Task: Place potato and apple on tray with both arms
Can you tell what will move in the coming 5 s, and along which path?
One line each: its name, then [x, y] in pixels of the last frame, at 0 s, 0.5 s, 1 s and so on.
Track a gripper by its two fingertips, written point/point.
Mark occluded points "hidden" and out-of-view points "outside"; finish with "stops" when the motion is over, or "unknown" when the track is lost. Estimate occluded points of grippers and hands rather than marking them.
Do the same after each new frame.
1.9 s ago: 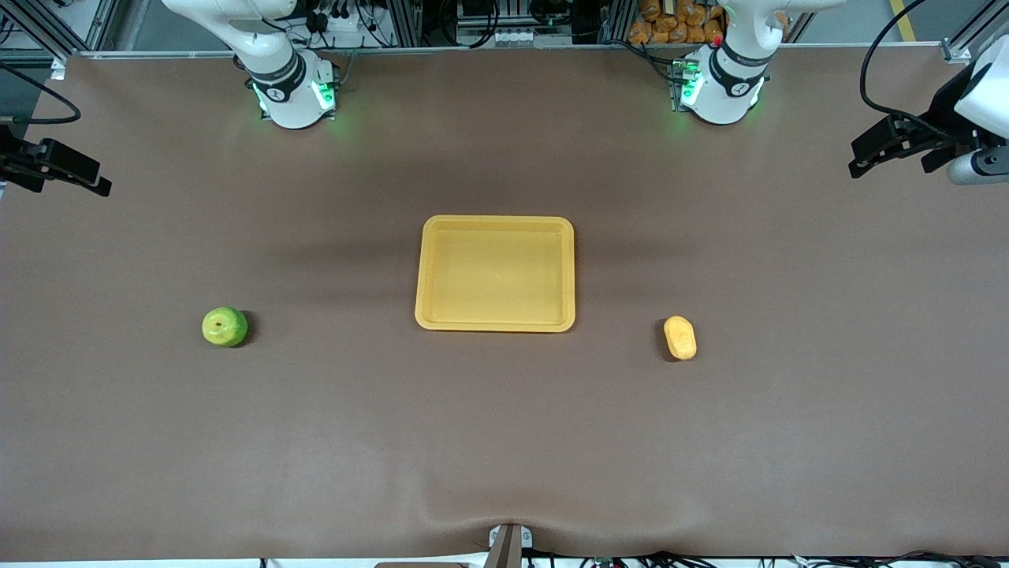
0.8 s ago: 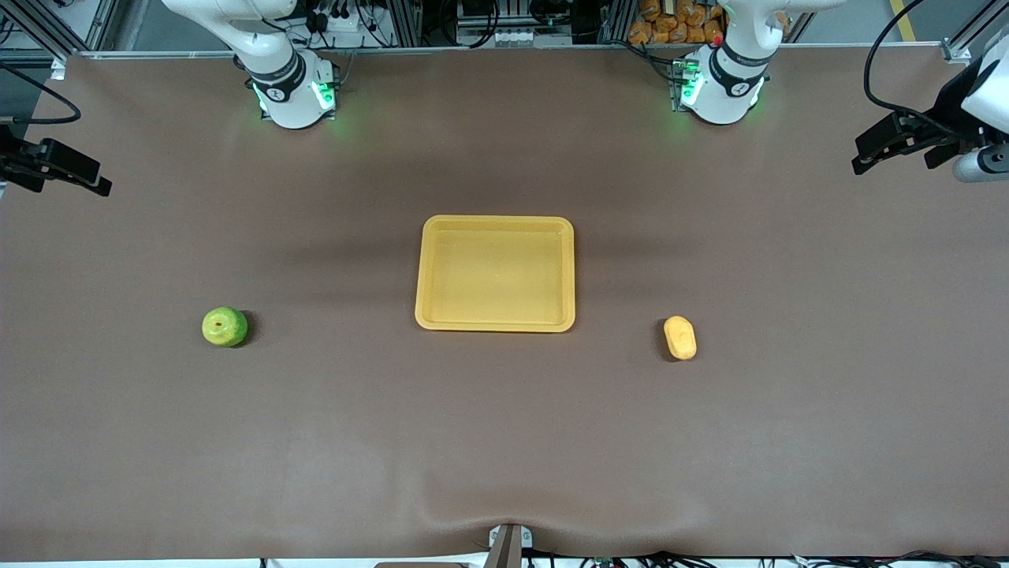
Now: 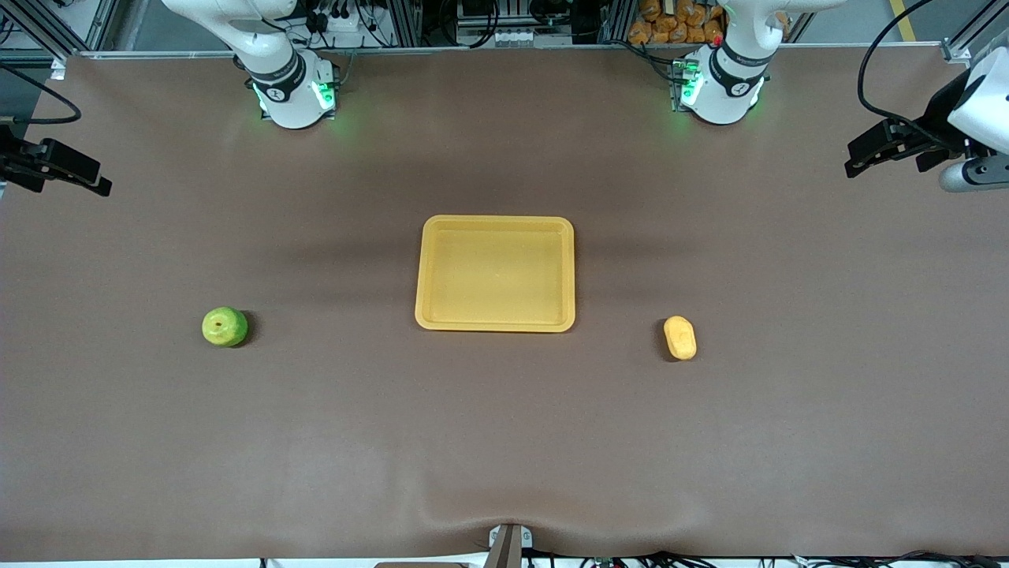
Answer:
robot's left gripper: [853, 173]/[920, 166] [842, 190]/[907, 183] [826, 226]/[888, 219] [812, 258]/[870, 252] [789, 290]/[841, 281] [769, 312]/[818, 303] [726, 337]/[770, 326] [678, 349]/[717, 334] [665, 348]/[703, 333] [668, 345]/[701, 332] [672, 347]/[694, 338]
robot's right gripper: [45, 186]/[107, 189] [46, 186]/[108, 190] [82, 212]/[140, 214] [86, 228]/[143, 230] [99, 248]/[153, 252] [97, 257]/[149, 263] [101, 272]/[151, 279] [113, 286]/[161, 294] [120, 299]/[165, 309] [155, 318]/[198, 325] [175, 325]/[216, 326]

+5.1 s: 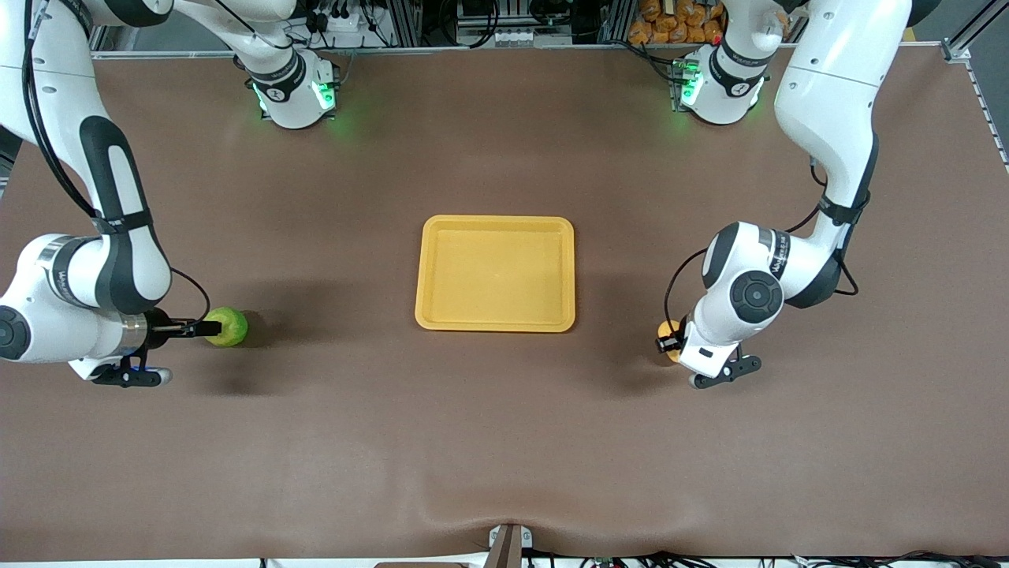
green apple: [224, 327] [224, 327] [224, 327] [223, 327] [231, 324] [298, 301] [365, 279] [415, 262] hidden hidden hidden
yellow potato: [673, 341] [621, 320] hidden hidden hidden hidden hidden [550, 275] stops
robot's left gripper: [670, 348]/[693, 340] [618, 331]/[641, 323] [563, 303]/[587, 299] [541, 282]/[564, 279] [539, 279]/[561, 275] [538, 280]/[568, 274] [539, 281]/[580, 270] [586, 279]/[634, 266] [656, 258]/[711, 245] [771, 224]/[834, 210] [834, 191]/[900, 173]
robot's right gripper: [176, 325]/[217, 327] [187, 333]/[227, 335] [197, 330]/[236, 334] [206, 329]/[239, 332] [203, 327]/[238, 329] [246, 297]/[282, 294] [336, 271]/[375, 267] [402, 261]/[440, 262] [424, 258]/[460, 263] [428, 259]/[462, 266] [417, 267]/[457, 280]

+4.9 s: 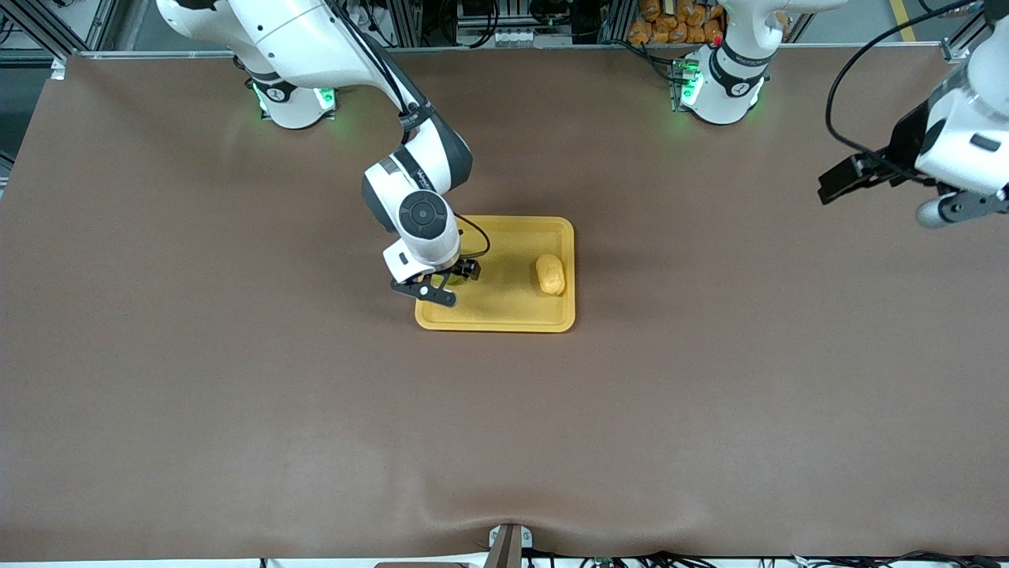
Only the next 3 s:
robot's left gripper: [827, 199]/[891, 180] [863, 176]/[933, 164] [865, 174]/[935, 163] [859, 194]/[928, 184] [853, 180]/[922, 172] stops
robot's right gripper: [424, 263]/[463, 274] [328, 278]/[369, 298] [220, 272]/[264, 291] [105, 226]/[152, 242] [34, 186]/[90, 195] [26, 168]/[89, 174] [28, 168]/[91, 173]

